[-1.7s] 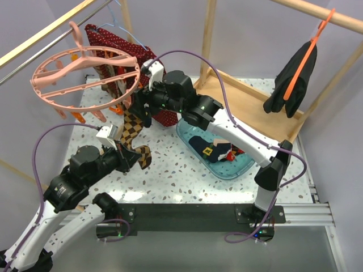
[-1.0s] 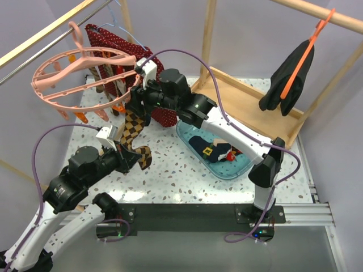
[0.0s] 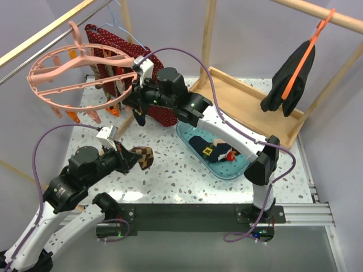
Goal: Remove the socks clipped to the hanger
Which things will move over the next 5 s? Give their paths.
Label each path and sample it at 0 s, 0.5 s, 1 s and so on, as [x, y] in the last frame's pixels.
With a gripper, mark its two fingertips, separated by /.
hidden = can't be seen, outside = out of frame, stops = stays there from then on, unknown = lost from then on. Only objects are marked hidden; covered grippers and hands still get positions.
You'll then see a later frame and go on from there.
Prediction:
brown and orange argyle sock: [142, 157] [142, 157] [144, 158] [146, 159] [150, 158] [156, 156] [175, 147] [208, 128] [214, 138] stops
navy Santa sock: [140, 109] [143, 104] [145, 101] [146, 98] [146, 100] stops
tan and olive argyle sock: [99, 77] [97, 80] [95, 80] stops
pink round clip hanger: [83, 76] [87, 79] stops
robot's left gripper: [141, 155]/[141, 155] [141, 155]/[141, 155] [142, 155]/[142, 155] [145, 155]/[145, 155] [152, 156]/[152, 156] [154, 157]/[154, 157] [148, 152]/[157, 159] [142, 151]/[153, 156] [140, 151]/[151, 156] [138, 151]/[149, 156] [134, 152]/[146, 157]
robot's right gripper: [125, 100]/[125, 100] [121, 107]/[130, 98] [142, 123]/[156, 108] [159, 160]/[164, 143] [154, 168]/[157, 153] [154, 162]/[155, 156] [169, 144]/[169, 144] [214, 126]/[218, 126] [196, 121]/[213, 116] [157, 115]/[172, 106] [147, 102]/[156, 97]

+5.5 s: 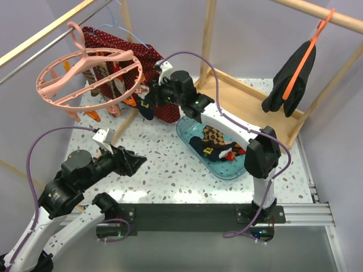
navy Santa sock: [145, 101] [145, 113] [144, 121] [143, 124] [142, 124] [143, 124] [145, 127] [147, 128] [147, 128] [143, 127] [142, 129]
beige and red reindeer sock: [119, 82] [121, 83] [123, 84] [127, 86] [128, 87] stops
tan and olive argyle sock: [92, 80] [98, 82] [106, 83] [113, 81] [115, 81] [119, 83] [119, 82] [118, 82] [117, 81] [119, 82] [120, 82]
robot's left gripper: [134, 152]/[145, 157] [136, 151]/[147, 155] [138, 141]/[151, 143] [135, 134]/[151, 133] [136, 133]/[152, 132] [144, 132]/[144, 132] [134, 135]/[152, 136] [142, 132]/[160, 136] [142, 128]/[154, 129] [146, 130]/[147, 130] [148, 134]/[148, 134]
robot's right gripper: [146, 97]/[146, 97] [145, 104]/[145, 104] [143, 114]/[143, 114] [139, 120]/[139, 120] [138, 123]/[138, 123] [138, 123]/[138, 123] [140, 125]/[140, 125] [140, 124]/[140, 124] [140, 120]/[140, 120] [139, 123]/[144, 122] [136, 109]/[149, 102]

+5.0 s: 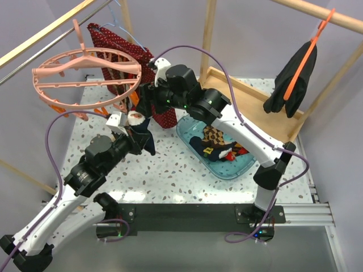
navy Santa sock: [142, 129] [142, 130] [141, 131] [141, 132] [143, 142] [143, 143] [145, 144] [146, 146] [147, 146] [148, 147] [202, 119]
robot's left gripper: [148, 134]/[148, 134] [149, 135]/[149, 135] [148, 136]/[149, 136] [148, 137]/[149, 137] [147, 142]/[148, 142] [148, 142]/[148, 142] [149, 144]/[149, 144] [151, 145]/[151, 145] [152, 146]/[152, 146] [149, 145]/[156, 147] [147, 145]/[157, 147]
robot's right gripper: [136, 109]/[149, 102] [130, 107]/[139, 100] [128, 102]/[132, 100] [128, 102]/[132, 100] [126, 103]/[133, 99] [129, 117]/[146, 106] [153, 127]/[165, 117] [144, 140]/[149, 133] [145, 139]/[148, 136] [152, 135]/[152, 135] [207, 115]/[207, 115]

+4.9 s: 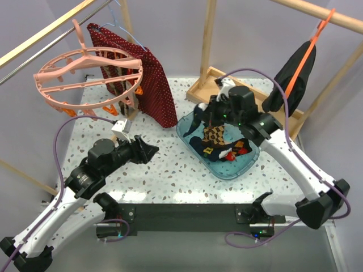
navy Santa sock: [199, 117] [226, 135] [232, 139] stops
beige and red reindeer sock: [130, 90] [130, 90] [130, 90] [130, 90] [130, 90] [130, 90] [129, 90] [131, 94] [134, 104] [133, 117] [133, 123]
tan and olive argyle sock: [115, 81] [115, 81] [115, 81] [115, 81] [115, 81] [113, 81] [110, 81] [115, 81] [120, 80] [126, 82] [134, 95]
robot's left gripper: [147, 145]/[157, 147] [145, 144]/[155, 147] [134, 144]/[144, 147] [112, 144]/[122, 145] [103, 146]/[115, 147] [97, 148]/[109, 149] [95, 148]/[107, 150] [105, 149]/[116, 150] [109, 150]/[120, 152] [120, 156]/[130, 162] [129, 154]/[139, 162]
robot's right gripper: [200, 116]/[200, 116] [220, 125]/[231, 125] [179, 120]/[194, 116] [142, 123]/[152, 118] [128, 111]/[137, 108] [132, 105]/[135, 105] [137, 111]/[137, 111] [132, 105]/[132, 105] [137, 120]/[137, 120] [131, 139]/[131, 139] [135, 146]/[135, 146]

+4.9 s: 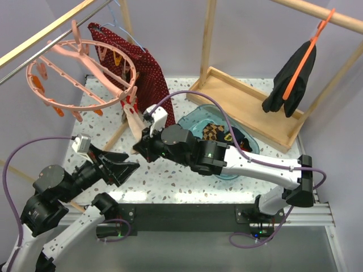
beige and red reindeer sock: [133, 122] [133, 125] [133, 123] [130, 122] [130, 125] [130, 128] [130, 128] [133, 157] [133, 150] [136, 153] [138, 160]
tan and olive argyle sock: [132, 94] [142, 101] [142, 100] [144, 101] [143, 103] [147, 107] [145, 105] [146, 111] [141, 106] [144, 105] [144, 103]
robot's left gripper: [128, 155]/[138, 163] [134, 153]/[145, 160] [134, 152]/[134, 152] [129, 151]/[129, 151] [134, 155]/[134, 155] [135, 157]/[136, 157] [136, 157]/[136, 157] [136, 157]/[136, 157] [136, 156]/[136, 156] [137, 153]/[137, 153] [139, 152]/[139, 152]
robot's right gripper: [134, 146]/[134, 146] [132, 152]/[132, 152] [131, 154]/[131, 154] [139, 134]/[150, 127] [133, 107]/[142, 99] [124, 104]/[129, 97] [124, 102]/[126, 98] [125, 101]/[125, 101] [125, 106]/[130, 100] [143, 125]/[155, 117] [147, 161]/[152, 146]

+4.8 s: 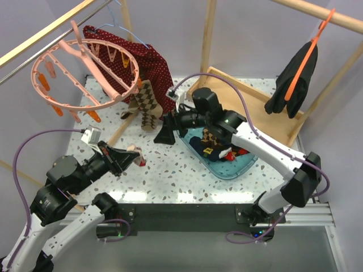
beige and red reindeer sock: [137, 156] [138, 164] [142, 157] [196, 124] [212, 142] stops
tan and olive argyle sock: [147, 105] [141, 100] [146, 103] [141, 101] [146, 103] [145, 103] [143, 103] [142, 102] [140, 105] [137, 111] [136, 114]
robot's left gripper: [138, 152]/[138, 152] [140, 152]/[140, 152] [138, 152]/[139, 153] [133, 150]/[143, 155] [133, 151]/[143, 156] [130, 154]/[140, 160] [127, 157]/[136, 163] [121, 159]/[130, 166] [124, 157]/[133, 161] [136, 153]/[149, 152] [133, 151]/[145, 149]
robot's right gripper: [154, 141]/[163, 130] [136, 168]/[141, 152] [137, 155]/[137, 155] [192, 123]/[192, 123] [207, 131]/[223, 129] [156, 115]/[172, 109] [142, 118]/[157, 112] [139, 112]/[151, 107] [144, 110]/[144, 110] [138, 115]/[138, 115] [134, 127]/[134, 127]

